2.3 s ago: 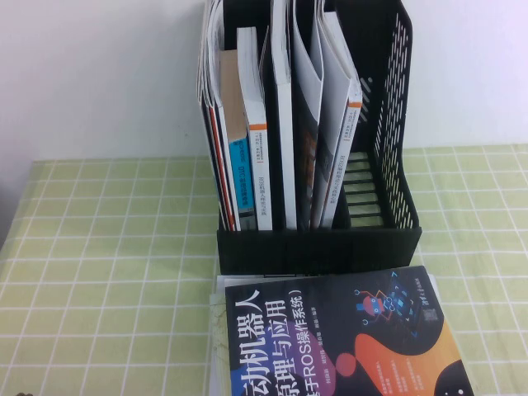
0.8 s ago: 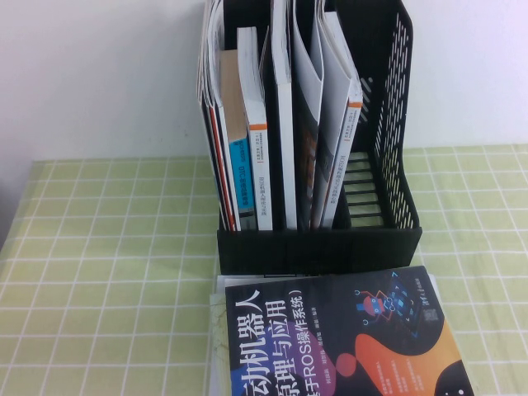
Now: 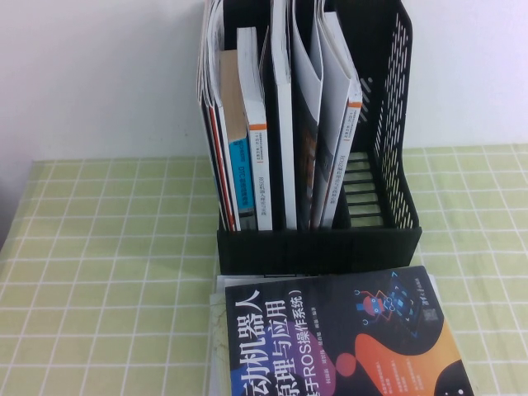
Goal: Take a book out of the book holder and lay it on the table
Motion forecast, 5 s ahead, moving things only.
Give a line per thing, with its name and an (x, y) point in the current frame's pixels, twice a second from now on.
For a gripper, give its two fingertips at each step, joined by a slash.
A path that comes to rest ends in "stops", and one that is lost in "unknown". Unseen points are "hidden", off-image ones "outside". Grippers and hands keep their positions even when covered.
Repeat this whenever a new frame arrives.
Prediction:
thin grey magazine with photo cover: (313, 116) (313, 116) (313, 116) (313, 116) (313, 116) (313, 116) (313, 116) (312, 116) (311, 118) (305, 119) (300, 120)
robot's left gripper: outside outside outside (145, 94)/(145, 94) outside outside (311, 17)/(311, 17) (374, 20)/(374, 20) (357, 38)/(357, 38) (327, 41)/(327, 41) (326, 42)/(326, 42)
robot's right gripper: outside outside outside (467, 195)/(467, 195) (417, 207)/(417, 207) (411, 223)/(411, 223) (409, 166)/(414, 164) (391, 167)/(406, 161) (388, 162)/(402, 155) (344, 119)/(363, 107) (323, 128)/(346, 117)

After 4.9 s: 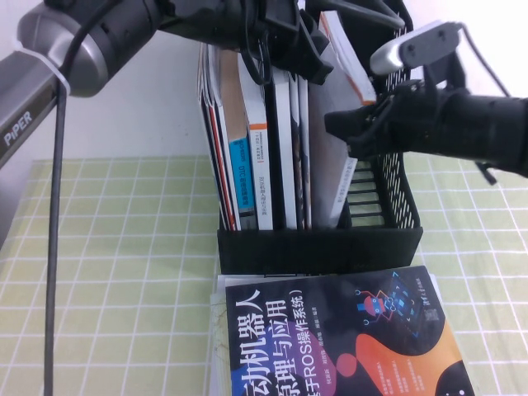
white and orange ROS2 book: (340, 122) (342, 132) (356, 70) (365, 10) (309, 180) (329, 253) (373, 323) (363, 319) (356, 328) (355, 336) (355, 337)
thin grey magazine with photo cover: (300, 120) (300, 120) (310, 120) (307, 120) hidden (347, 116) stops
robot's left gripper: (326, 42)/(326, 42) (326, 43)/(326, 43) outside (120, 9)/(121, 9) (56, 182)/(56, 182) (13, 215)/(13, 215) (12, 215)/(12, 215) (12, 218)/(13, 218) (17, 235)/(17, 235) (17, 235)/(17, 235) (90, 218)/(90, 218)
robot's right gripper: (328, 122)/(352, 110) (320, 123)/(327, 120) (353, 29)/(361, 26) outside (398, 157)/(397, 140) (360, 248)/(358, 232) (333, 366)/(332, 352) (320, 372)/(320, 359) (317, 385)/(324, 331) outside/(298, 348) (351, 344)/(352, 336)

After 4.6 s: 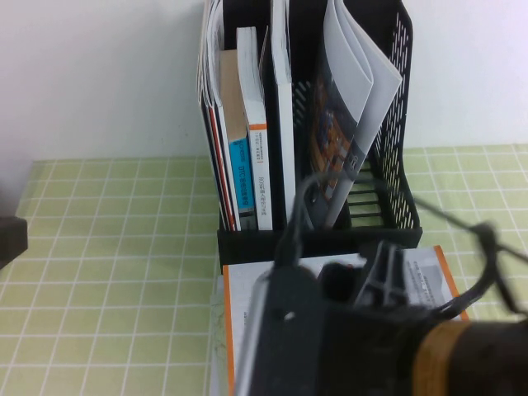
robot's left gripper: (20, 234)/(20, 234) (98, 223)/(98, 223) (146, 332)/(146, 332) (147, 328)/(147, 328) (147, 328)/(147, 328) (120, 381)/(120, 381) outside outside outside stops
robot's right gripper: outside/(296, 317) (345, 350)/(345, 347) (491, 341)/(491, 341) outside outside outside outside outside outside outside outside

